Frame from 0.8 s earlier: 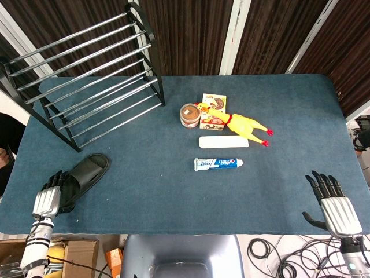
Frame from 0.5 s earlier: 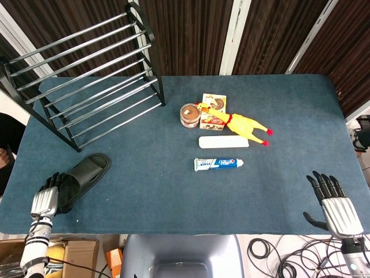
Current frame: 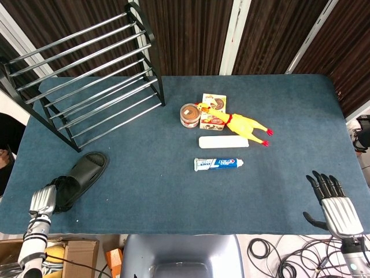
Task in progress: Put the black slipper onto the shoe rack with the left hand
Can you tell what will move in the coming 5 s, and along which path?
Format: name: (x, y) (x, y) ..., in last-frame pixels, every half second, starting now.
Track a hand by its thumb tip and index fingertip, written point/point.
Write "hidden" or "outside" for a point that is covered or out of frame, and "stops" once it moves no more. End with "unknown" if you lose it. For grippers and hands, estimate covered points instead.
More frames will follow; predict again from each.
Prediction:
black slipper: (80, 181) (94, 171) (114, 158) (127, 137) (116, 122) (100, 112) (104, 109) (109, 111) (111, 113) stops
left robot hand: (72, 202)/(69, 177) (86, 195)/(80, 167) (108, 181)/(102, 154) (122, 160)/(116, 134) (116, 143)/(107, 120) (105, 133)/(92, 112) (109, 129)/(96, 109) (114, 126)/(100, 107) (120, 123)/(106, 105) (125, 127)/(114, 108) (118, 136)/(108, 115)
right robot hand: (304, 213)/(307, 175) (304, 213)/(307, 175) (304, 211)/(308, 173) (306, 210)/(310, 172) (309, 210)/(314, 171) (312, 210)/(318, 171) (313, 210)/(321, 171) stops

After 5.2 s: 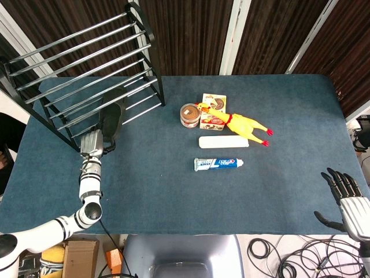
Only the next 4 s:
black slipper: (112, 113) (112, 112) (114, 110) (113, 109) (113, 109) (112, 108) (109, 105) stops
left robot hand: (113, 139)/(103, 119) (116, 142)/(109, 120) (128, 140)/(123, 120) (137, 141)/(132, 123) (145, 150)/(144, 129) (137, 143)/(133, 123) (133, 137)/(128, 118) (139, 144)/(135, 123) (142, 159)/(142, 133)
right robot hand: (314, 212)/(321, 173) (314, 211)/(321, 172) (315, 211)/(322, 172) (317, 211)/(324, 172) (317, 212)/(325, 173) (319, 212)/(328, 173) stops

